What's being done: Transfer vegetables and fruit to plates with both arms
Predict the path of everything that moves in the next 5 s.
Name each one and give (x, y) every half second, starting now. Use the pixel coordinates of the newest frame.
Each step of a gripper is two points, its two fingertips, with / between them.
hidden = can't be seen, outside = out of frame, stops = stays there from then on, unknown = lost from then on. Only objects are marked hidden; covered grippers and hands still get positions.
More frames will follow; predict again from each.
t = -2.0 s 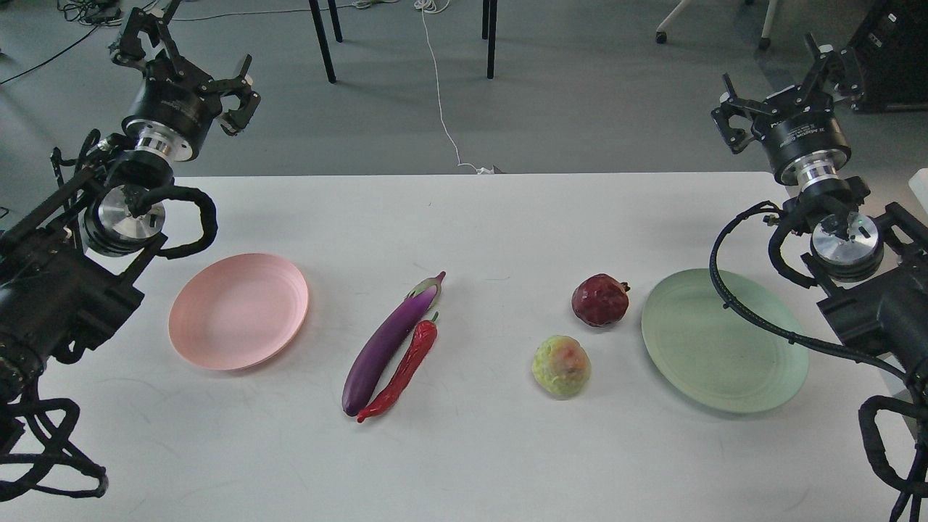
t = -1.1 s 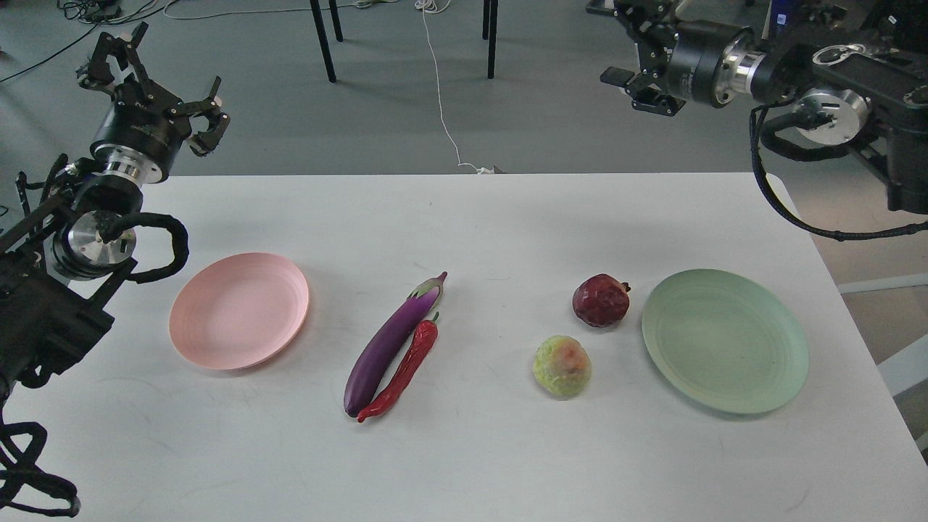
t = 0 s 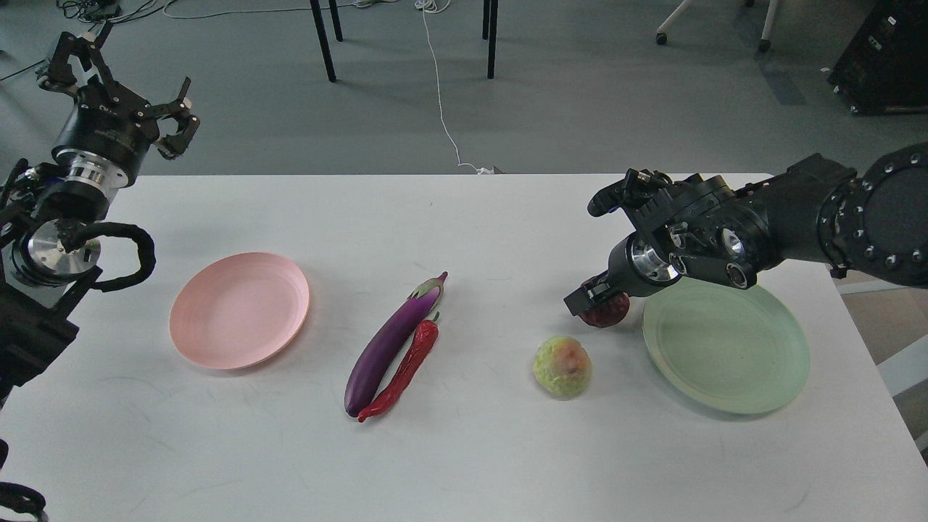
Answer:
dark red pomegranate: (603, 302) (663, 264) (765, 301) (764, 325) stops
yellow-green round fruit: (561, 367) (561, 367) (561, 367) (561, 367) (561, 367) (567, 365) (658, 330) (695, 323) (684, 319) stops
robot's left gripper: (111, 28)/(185, 77) (103, 27)/(178, 76) (110, 26)/(184, 76) (108, 24)/(182, 74) (97, 22)/(173, 72) (85, 18)/(162, 69) (86, 19)/(162, 71) (128, 38)/(195, 92) (252, 64)/(272, 126) (370, 225)/(332, 225) (417, 316)/(390, 290)
robot's right gripper: (576, 304)/(615, 285) (597, 273)/(626, 260) (732, 305)/(774, 289) (715, 304)/(767, 283) (553, 341)/(596, 312) (541, 372)/(565, 352) (630, 295)/(656, 278) (671, 327)/(717, 303) (657, 210)/(705, 214) (739, 88)/(737, 143) (830, 111)/(774, 164)

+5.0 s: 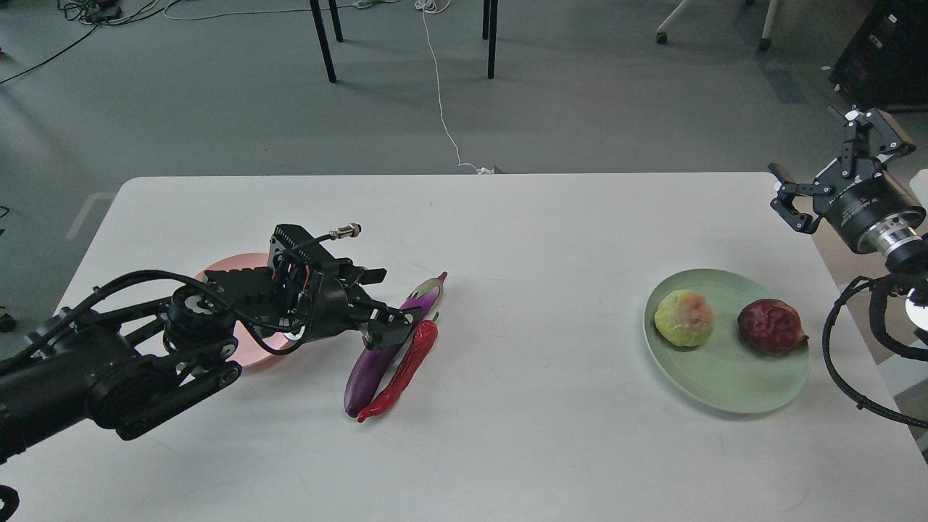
purple eggplant: (387, 344) (381, 341) (304, 292) (242, 308) (211, 313) (215, 309) stops
red chili pepper: (405, 370) (405, 370) (405, 370) (405, 370) (405, 370) (405, 370) (401, 367) (356, 323) (268, 290) (270, 310) (270, 310)
robot's left gripper: (419, 318)/(392, 292) (402, 326)/(396, 320) (334, 269)/(328, 266) (254, 283)/(224, 279) (291, 238)/(259, 229) (429, 336)/(404, 308) (417, 369)/(405, 355) (374, 334)/(370, 330) (289, 294)/(259, 282) (296, 241)/(250, 239) (285, 61)/(294, 115)
robot's right gripper: (830, 111)/(774, 164) (840, 102)/(781, 155) (850, 98)/(789, 151) (844, 96)/(784, 149) (849, 100)/(788, 152) (851, 99)/(790, 152) (850, 100)/(789, 153) (853, 99)/(792, 152) (859, 99)/(798, 152) (864, 92)/(801, 145) (914, 46)/(834, 96)

